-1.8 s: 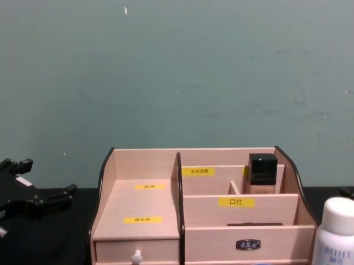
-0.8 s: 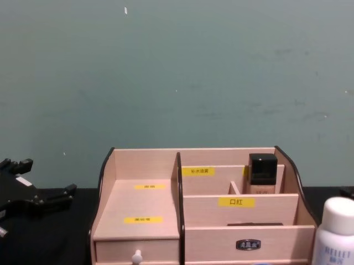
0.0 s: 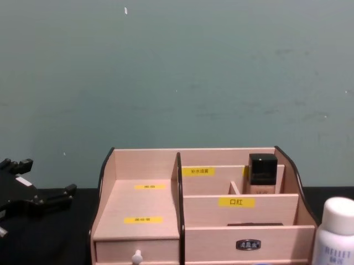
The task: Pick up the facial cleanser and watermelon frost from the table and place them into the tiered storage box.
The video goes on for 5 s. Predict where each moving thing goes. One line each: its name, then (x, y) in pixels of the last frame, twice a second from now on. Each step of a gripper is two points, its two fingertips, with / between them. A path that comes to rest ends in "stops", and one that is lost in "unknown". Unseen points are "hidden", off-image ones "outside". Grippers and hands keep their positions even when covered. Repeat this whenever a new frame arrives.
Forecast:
white spray bottle: (334, 264) (334, 264) (334, 264) (334, 264) (334, 264) (334, 264) (334, 264) (333, 260) (331, 247) (293, 176) (255, 119)
robot's right gripper: outside outside (350, 208)/outside (348, 255)/outside outside (322, 263)/outside (324, 262)/outside (330, 257)/(351, 240) (327, 236)/(348, 221) (301, 150)/(321, 138) (241, 110)/(262, 100)

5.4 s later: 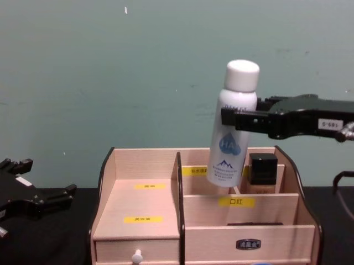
white spray bottle: (233, 123) (229, 129) (222, 135) (217, 143) (216, 153) (215, 163) (212, 170) (209, 173) stops
robot's right gripper: (227, 116)/(248, 106) (224, 122)/(244, 113) (215, 127)/(235, 119) (211, 135)/(230, 126) (210, 151)/(229, 142) (207, 161)/(226, 152) (204, 163)/(229, 150) (208, 147)/(239, 131) (242, 152)/(276, 133) (276, 254)/(314, 220) outside

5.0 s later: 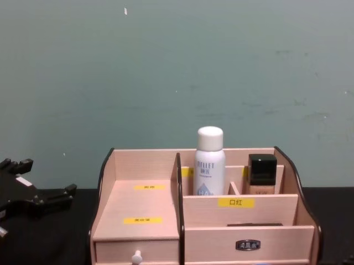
frosted jar with blue lid: (262, 264) (262, 264) (262, 264) (262, 264) (262, 264) (262, 264) (260, 264) (236, 254) (182, 226) (147, 205) (146, 187)
robot's right gripper: outside outside outside outside/(289, 264) outside outside outside outside (167, 230)/(201, 202) (125, 199)/(161, 175) (128, 180)/(163, 160)

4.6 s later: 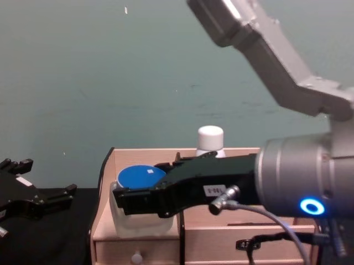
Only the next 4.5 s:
frosted jar with blue lid: (142, 202) (147, 184) (145, 184) (145, 186) (143, 191) stops
robot's right gripper: (123, 196)/(158, 172) (130, 178)/(163, 158) (128, 179)/(160, 161) (128, 180)/(160, 163) (126, 182)/(162, 162) (122, 178)/(166, 154) (147, 124)/(194, 100) (266, 105)/(314, 85) (305, 143)/(352, 126) (306, 166)/(351, 150)

